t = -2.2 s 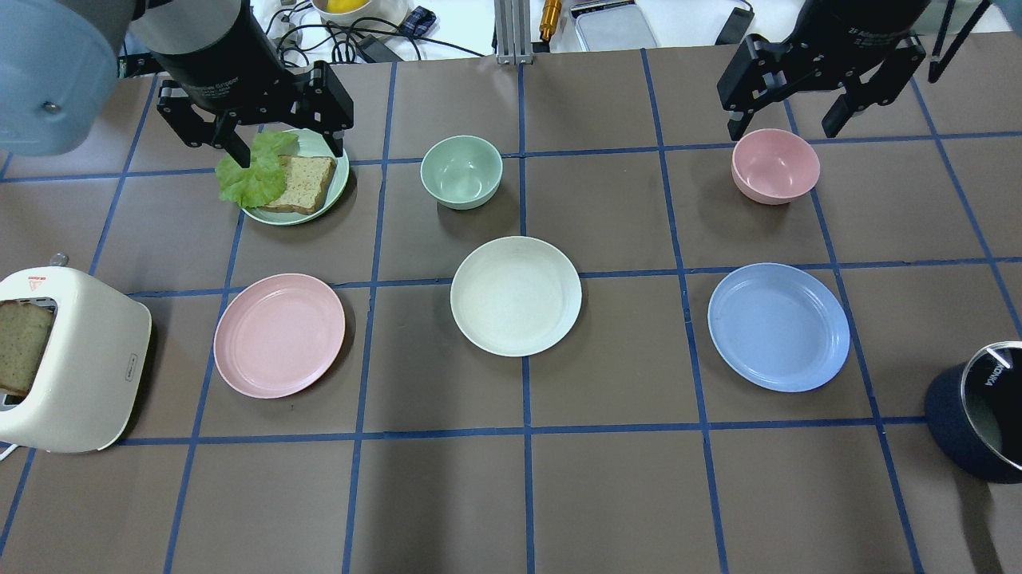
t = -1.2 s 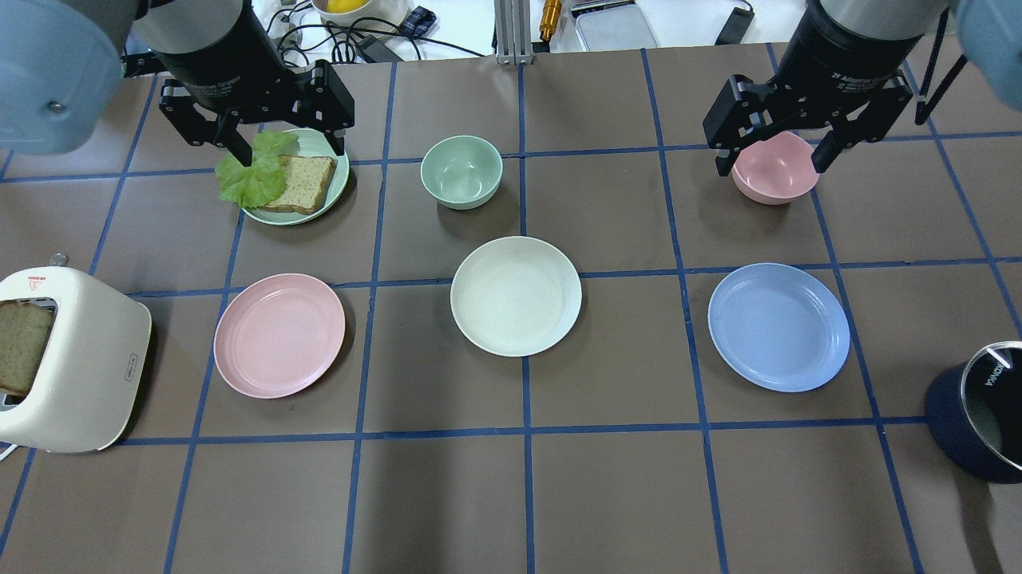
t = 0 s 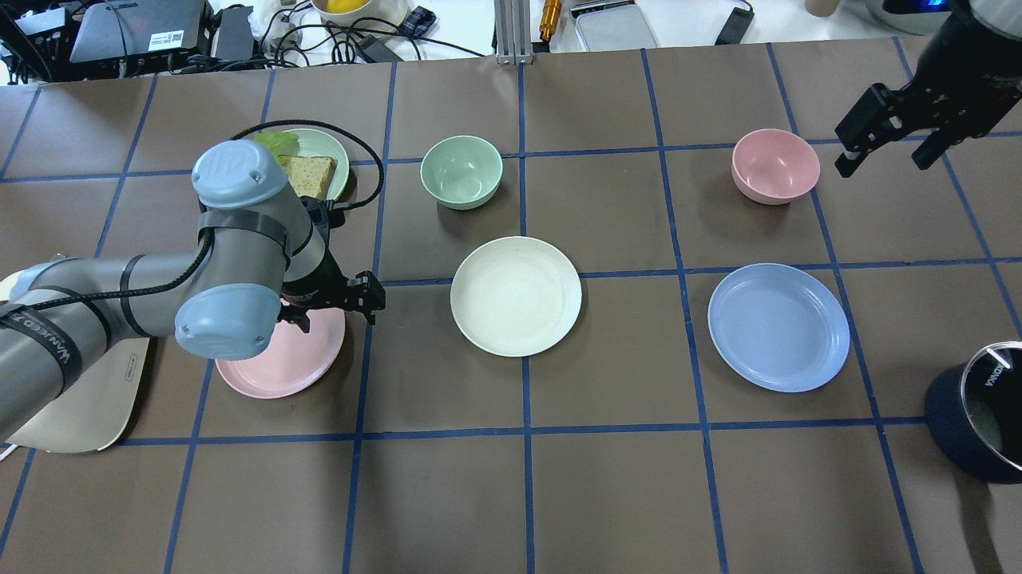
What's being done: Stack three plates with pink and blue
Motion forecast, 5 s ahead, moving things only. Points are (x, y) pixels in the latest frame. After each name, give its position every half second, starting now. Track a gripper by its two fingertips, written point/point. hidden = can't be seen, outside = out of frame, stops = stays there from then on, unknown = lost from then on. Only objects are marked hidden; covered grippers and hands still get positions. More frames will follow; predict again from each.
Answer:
pink plate: (279, 335) (279, 335) (281, 337) (299, 323) (358, 293) (430, 263) (485, 255) (519, 270) (522, 292) stops
robot's left gripper: (310, 324)/(370, 316) (320, 338)/(372, 337) (344, 339)/(350, 339) (355, 323)/(358, 323) (410, 275)/(412, 276) (501, 240)/(504, 240) (555, 247)/(557, 248) (583, 272)/(586, 272) (586, 292)/(588, 292) (584, 292)/(586, 293) (573, 288)/(584, 290)
robot's right gripper: (842, 171)/(915, 164) (854, 228)/(913, 221) (854, 263)/(907, 254) (844, 286)/(890, 278) (838, 295)/(879, 288) (835, 302)/(871, 296) (839, 308)/(871, 303) (831, 319)/(863, 316) (829, 318)/(856, 316) stops

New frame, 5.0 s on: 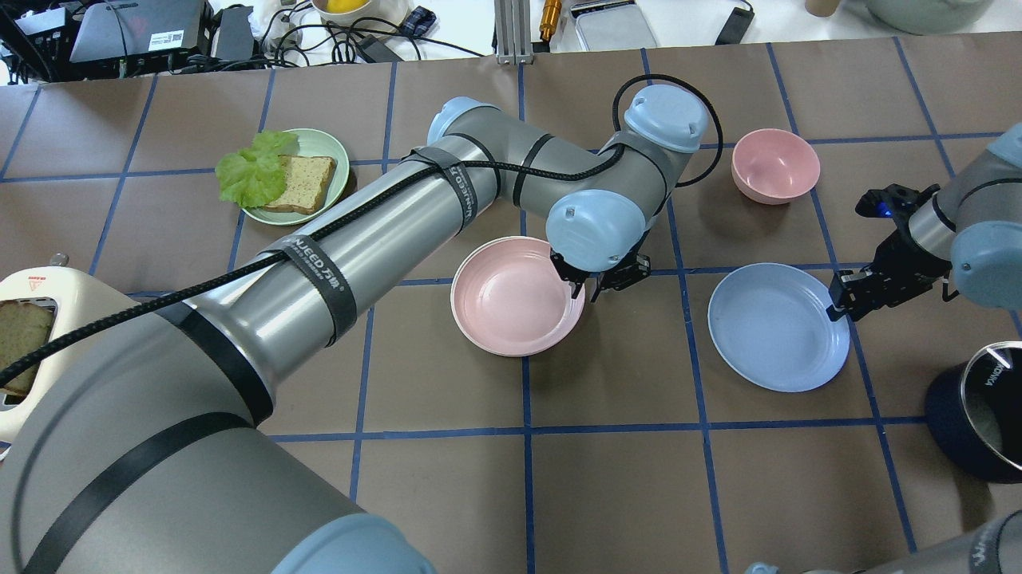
blue plate: (778, 327) (778, 327) (778, 327) (779, 322) (778, 317) (773, 307) (748, 286) (712, 261) (663, 234) (611, 228) (578, 236)
robot's left gripper: (576, 290)/(583, 291) (526, 242)/(583, 248) (428, 160)/(500, 164) (312, 89)/(395, 87) (256, 117)/(340, 112) (234, 148)/(317, 142) (225, 162)/(309, 158) (227, 167)/(311, 162) (223, 165)/(307, 160) stops
robot's right gripper: (830, 315)/(851, 315) (832, 315)/(849, 316) (831, 317)/(847, 318) (838, 318)/(843, 319) (842, 314)/(844, 314) (837, 305)/(839, 306) (823, 291)/(825, 291) (782, 264)/(785, 264) (735, 236)/(738, 237) (677, 234)/(679, 235) (639, 242)/(642, 243)

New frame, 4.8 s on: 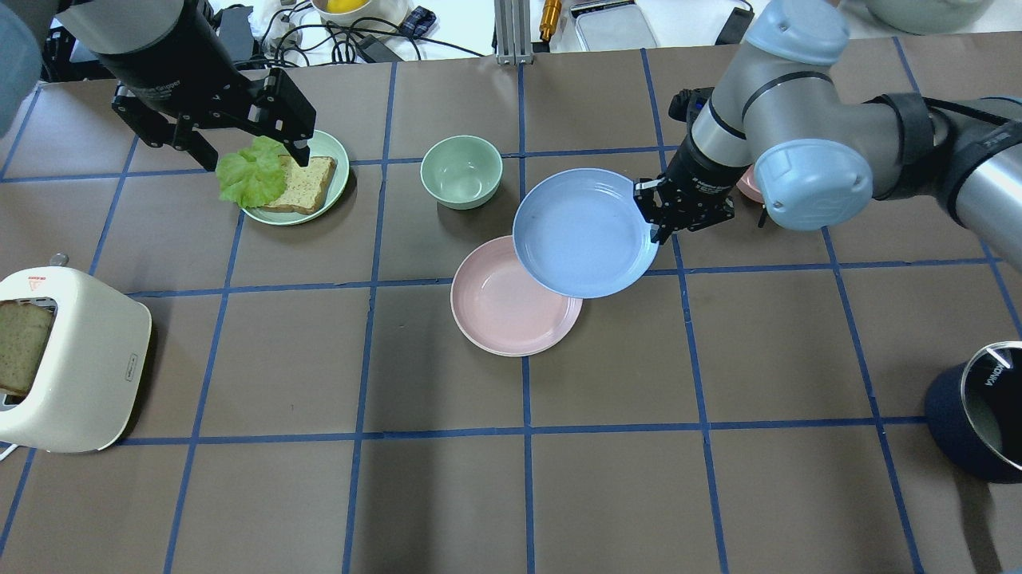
blue plate: (584, 233) (564, 241) (533, 251) (524, 260) (518, 267) (517, 272) (516, 276) (516, 279) (516, 283) (516, 291) (516, 292)
robot's right gripper: (648, 240)/(651, 240) (624, 248)/(627, 249) (599, 260)/(602, 261) (593, 267)/(595, 268) (582, 278)/(584, 278) (580, 281)/(582, 281) (580, 283)/(583, 284) (580, 284)/(583, 284) (580, 285)/(582, 285) (567, 278)/(603, 285) (568, 243)/(628, 250)

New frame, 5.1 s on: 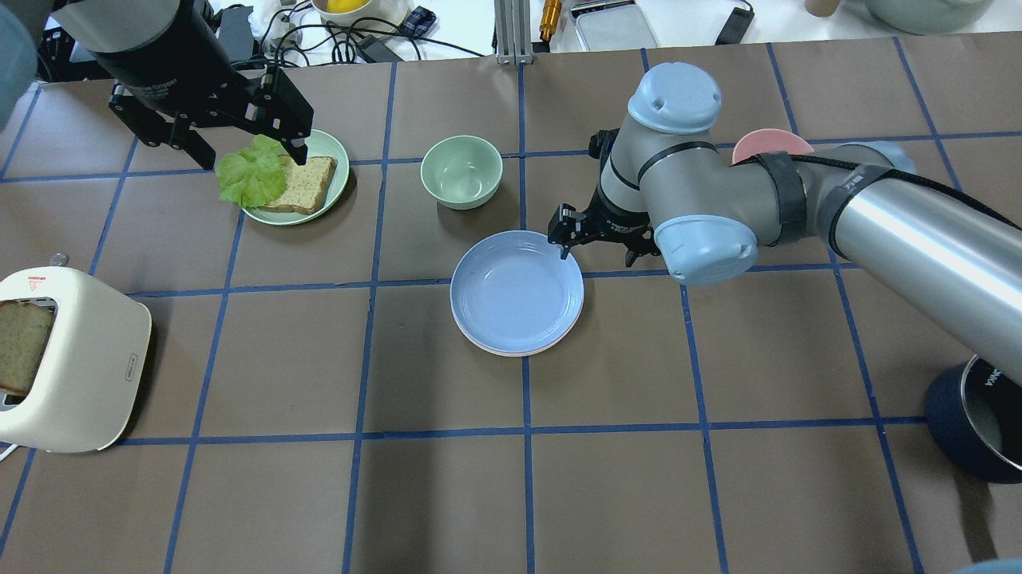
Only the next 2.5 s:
robot's right gripper: (570, 233)/(630, 239) (602, 176)/(670, 173) (682, 155)/(760, 148) (711, 158)/(793, 148) (709, 166)/(793, 157) (704, 177)/(788, 170)

